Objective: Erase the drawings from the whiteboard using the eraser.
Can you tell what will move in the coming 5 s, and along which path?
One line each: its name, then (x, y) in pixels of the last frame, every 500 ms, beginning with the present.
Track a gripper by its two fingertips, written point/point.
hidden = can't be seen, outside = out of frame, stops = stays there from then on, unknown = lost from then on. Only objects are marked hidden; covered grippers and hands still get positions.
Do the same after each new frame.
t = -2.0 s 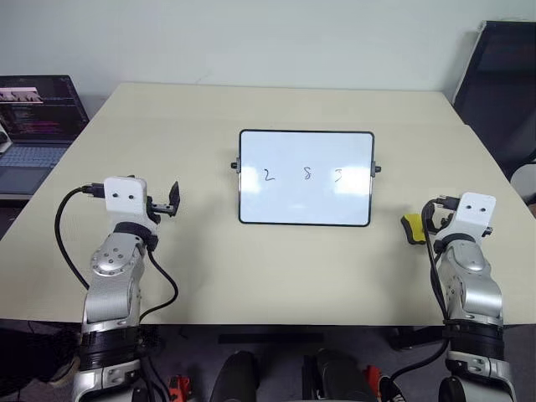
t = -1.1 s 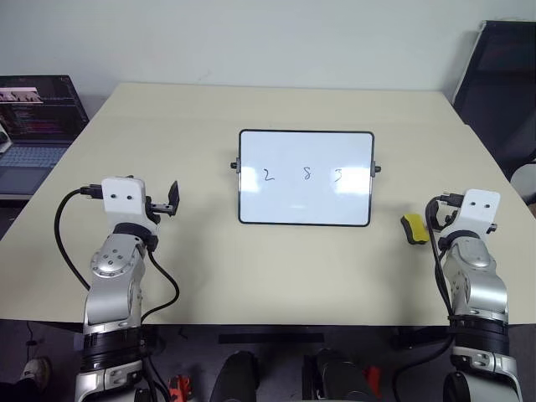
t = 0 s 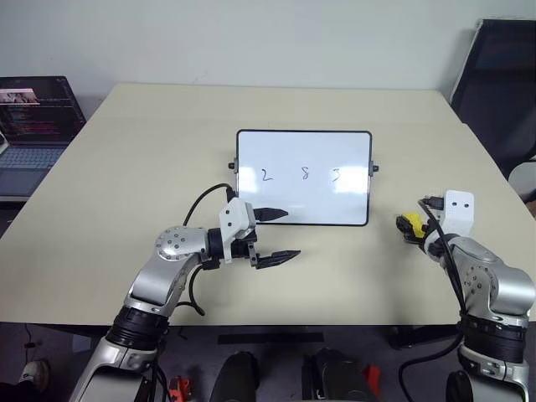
yellow and black eraser: (415, 229) (415, 229) (410, 226) (382, 194) (349, 164) (339, 160) (348, 187) (361, 201) (378, 206) (361, 191) (318, 158)
left gripper: (289, 214)/(301, 251) (288, 214)/(301, 252) (286, 214)/(299, 251) (278, 198)/(297, 229) (271, 183)/(296, 209) (268, 177)/(292, 202) (263, 175)/(288, 201) (257, 176)/(283, 201) (236, 182)/(267, 203) (232, 183)/(264, 204) (256, 189)/(283, 214)
right gripper: (397, 218)/(434, 215) (396, 218)/(430, 215) (397, 219)/(420, 217) (370, 189)/(393, 187) (338, 160)/(360, 157) (328, 157)/(350, 153) (338, 185)/(359, 181) (350, 200)/(371, 196) (366, 205)/(388, 199) (349, 190)/(370, 185) (308, 160)/(327, 153)

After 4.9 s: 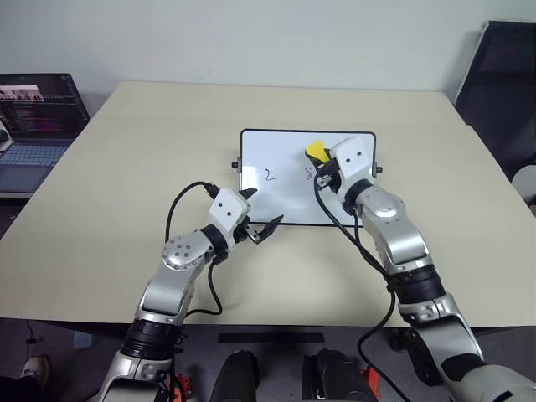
yellow and black eraser: (318, 154) (315, 174) (315, 179) (311, 161) (319, 181) (330, 187) (339, 199) (322, 181) (276, 164) (272, 171) (281, 182)
left gripper: (257, 189)/(284, 215) (252, 186)/(279, 211) (251, 184)/(278, 209) (252, 183)/(279, 209) (251, 184)/(278, 210) (251, 185)/(279, 211) (223, 194)/(255, 214) (217, 193)/(250, 210) (218, 195)/(250, 210) (218, 194)/(249, 208) (217, 191)/(249, 205)
right gripper: (308, 156)/(327, 149) (306, 177)/(324, 168) (307, 183)/(324, 173) (302, 164)/(321, 155) (311, 185)/(329, 175) (321, 190)/(340, 182) (329, 200)/(347, 192) (311, 183)/(330, 174) (267, 168)/(285, 158) (264, 175)/(281, 164) (273, 187)/(289, 175)

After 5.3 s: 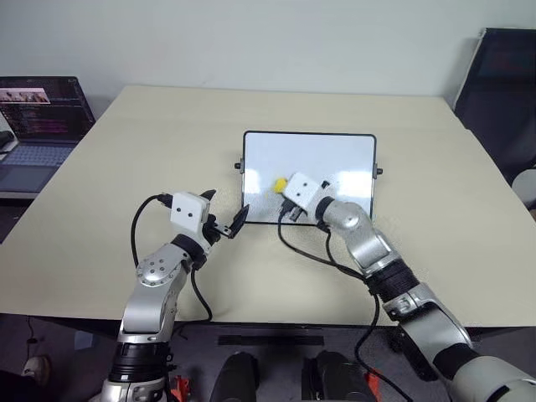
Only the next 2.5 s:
yellow and black eraser: (286, 188) (357, 189) (398, 206) (420, 223) (410, 226) (409, 229)
left gripper: (216, 189)/(249, 203) (249, 190)/(278, 210) (286, 201)/(305, 231) (314, 212)/(325, 250) stops
right gripper: (278, 193)/(294, 182) (347, 193)/(366, 183) (386, 206)/(407, 200) (407, 217)/(430, 215) (397, 219)/(423, 217) (394, 219)/(432, 216)

